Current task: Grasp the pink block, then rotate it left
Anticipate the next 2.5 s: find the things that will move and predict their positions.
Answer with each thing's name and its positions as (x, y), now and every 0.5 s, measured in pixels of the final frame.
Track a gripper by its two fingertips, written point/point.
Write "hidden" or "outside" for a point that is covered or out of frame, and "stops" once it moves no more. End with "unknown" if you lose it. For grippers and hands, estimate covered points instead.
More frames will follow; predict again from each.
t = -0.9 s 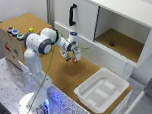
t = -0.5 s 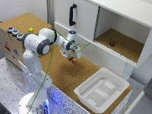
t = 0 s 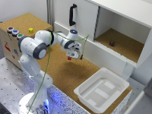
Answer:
pinkish-red block: (70, 58) (66, 59) (63, 59) (62, 59) stops
gripper: (72, 55)/(70, 54) (68, 55)/(66, 56) (64, 55)/(63, 57) (64, 55)/(62, 56) (65, 52)/(60, 56) (66, 52)/(60, 56)

